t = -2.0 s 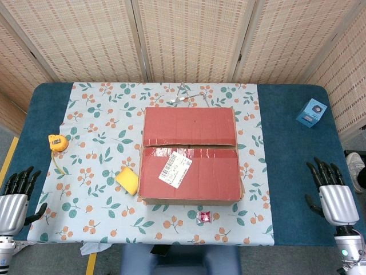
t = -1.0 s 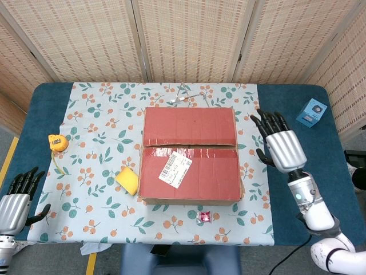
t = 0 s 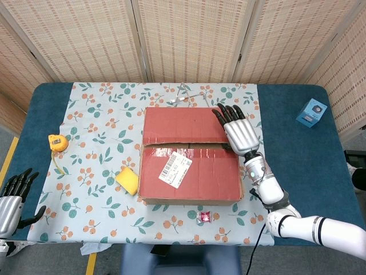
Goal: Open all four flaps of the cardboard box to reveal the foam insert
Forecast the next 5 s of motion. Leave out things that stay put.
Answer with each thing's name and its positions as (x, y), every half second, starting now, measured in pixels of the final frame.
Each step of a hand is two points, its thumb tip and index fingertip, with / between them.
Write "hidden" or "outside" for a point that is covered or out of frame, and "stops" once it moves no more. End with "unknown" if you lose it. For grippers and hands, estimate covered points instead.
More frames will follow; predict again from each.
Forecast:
red and brown cardboard box: (190, 156) (190, 156) (190, 142) (190, 143) (190, 144) (190, 144) (190, 144) (190, 144) (190, 144) (190, 144) (190, 147)
left robot hand: (45, 206)/(38, 172) (44, 206)/(37, 172) (41, 205)/(33, 171) (41, 205)/(34, 171) (46, 205)/(40, 172) (48, 205)/(43, 172) (48, 205)/(43, 172) (48, 205)/(44, 172) (49, 205)/(46, 172) (51, 206)/(48, 173) (53, 206)/(51, 173)
right robot hand: (223, 146)/(213, 110) (221, 110)/(215, 75) (224, 83)/(223, 47) (224, 88)/(223, 53) (229, 125)/(228, 89) (230, 147)/(227, 122) (230, 154)/(227, 142) (230, 160)/(224, 146) (235, 172)/(226, 152) (241, 198)/(230, 168) (246, 227)/(233, 192)

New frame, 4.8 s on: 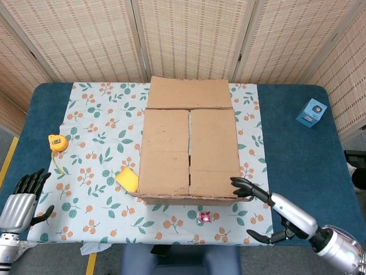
red and brown cardboard box: (190, 144) (190, 152) (190, 158) (190, 158) (190, 158) (190, 158) (190, 158) (194, 158) (197, 159) (204, 158) (209, 158)
left robot hand: (53, 206)/(50, 173) (54, 206)/(51, 173) (53, 206)/(51, 173) (51, 206)/(48, 173) (50, 206)/(46, 173) (49, 206)/(45, 173) (49, 206)/(45, 173) (50, 207)/(47, 173) (53, 207)/(51, 174) (56, 208)/(54, 175) (61, 206)/(61, 174)
right robot hand: (247, 231)/(233, 192) (245, 220)/(233, 192) (235, 201)/(229, 182) (193, 170)/(194, 153) (177, 164)/(183, 148) (174, 164)/(184, 150) (180, 163)/(188, 154) (192, 158)/(194, 148) (211, 151)/(214, 141) (246, 154)/(255, 147) (283, 170)/(289, 153)

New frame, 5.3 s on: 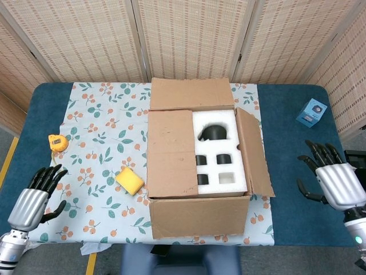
left robot hand: (65, 201)/(67, 171) (96, 175)/(114, 174) (150, 166)/(164, 169) (180, 157)/(191, 161) (194, 150)/(199, 153) (196, 151)/(199, 154) (193, 151)/(195, 152) (191, 149)/(193, 149) (188, 146)/(191, 145) (178, 139)/(182, 136) (159, 132)/(163, 127)
right robot hand: (299, 180)/(298, 158) (328, 206)/(332, 179) (340, 213)/(341, 189) (340, 211)/(338, 188) (341, 207)/(338, 186) (339, 207)/(335, 187) (338, 208)/(334, 188) (336, 209)/(332, 188) (334, 210)/(330, 189) (332, 211)/(328, 190) (331, 211)/(327, 191)

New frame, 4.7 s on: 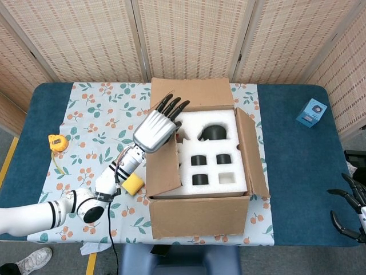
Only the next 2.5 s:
red and brown cardboard box: (203, 159) (202, 158) (198, 157) (193, 157) (189, 157) (192, 158)
left robot hand: (172, 135)/(176, 131) (150, 129)/(154, 124) (133, 125)/(140, 119) (120, 122)/(131, 116) (101, 122)/(111, 117) (70, 144)/(81, 125)

